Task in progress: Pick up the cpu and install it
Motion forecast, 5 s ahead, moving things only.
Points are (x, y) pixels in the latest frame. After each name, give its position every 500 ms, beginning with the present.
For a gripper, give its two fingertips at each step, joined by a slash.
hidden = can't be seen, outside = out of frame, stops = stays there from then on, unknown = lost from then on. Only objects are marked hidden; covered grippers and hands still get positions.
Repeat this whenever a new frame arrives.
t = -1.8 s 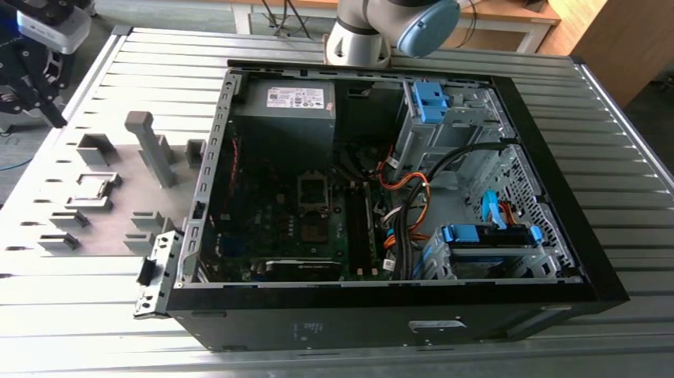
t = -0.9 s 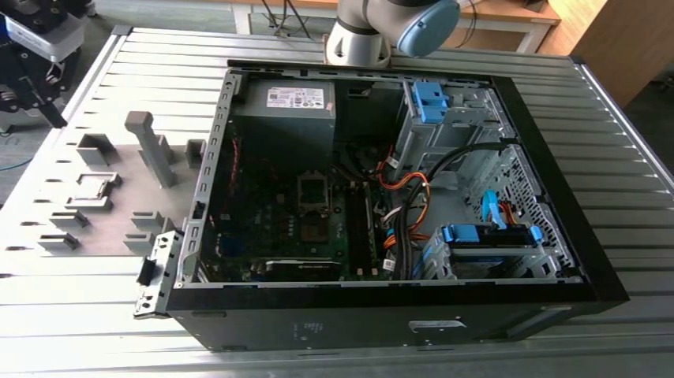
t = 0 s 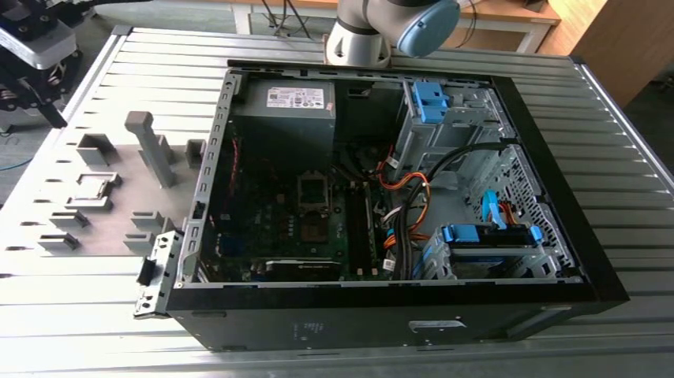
gripper: (65, 132)/(65, 132) (66, 132)/(66, 132) (67, 132)/(66, 132) (67, 132)/(67, 132) (68, 132)/(68, 132) (69, 133)/(68, 133) (70, 133)/(69, 133) (70, 133)/(69, 133) (65, 137)/(65, 137) (66, 143)/(65, 143) (68, 146)/(68, 146)

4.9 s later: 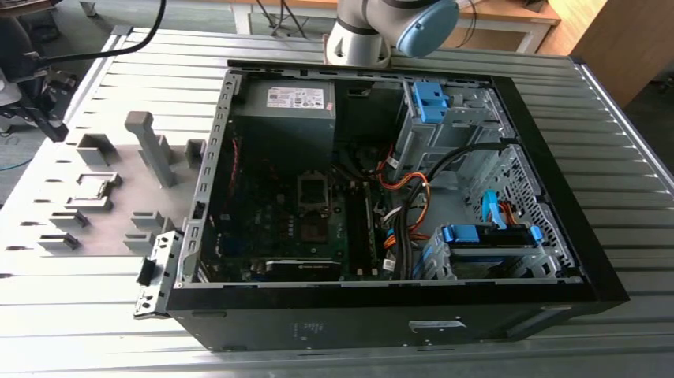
gripper: (68, 146)/(68, 146) (68, 146)/(68, 146) (68, 146)/(68, 146) (66, 147)/(65, 147) (65, 149)/(65, 149) (65, 150)/(65, 150) (65, 151)/(65, 151) (66, 153)/(66, 153) (69, 155)/(68, 155) (70, 158)/(69, 158) (72, 162)/(72, 162)

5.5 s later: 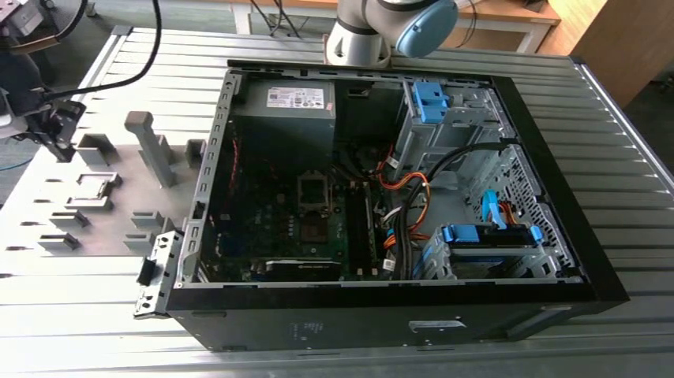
gripper: (76, 166)/(76, 166) (79, 169)/(78, 169) (79, 170)/(79, 170) (80, 170)/(79, 170) (81, 172)/(80, 172) (83, 176)/(83, 176) (86, 179)/(86, 179) (88, 182)/(88, 182) (89, 184)/(89, 184) (91, 187)/(90, 187) (93, 190)/(93, 190)

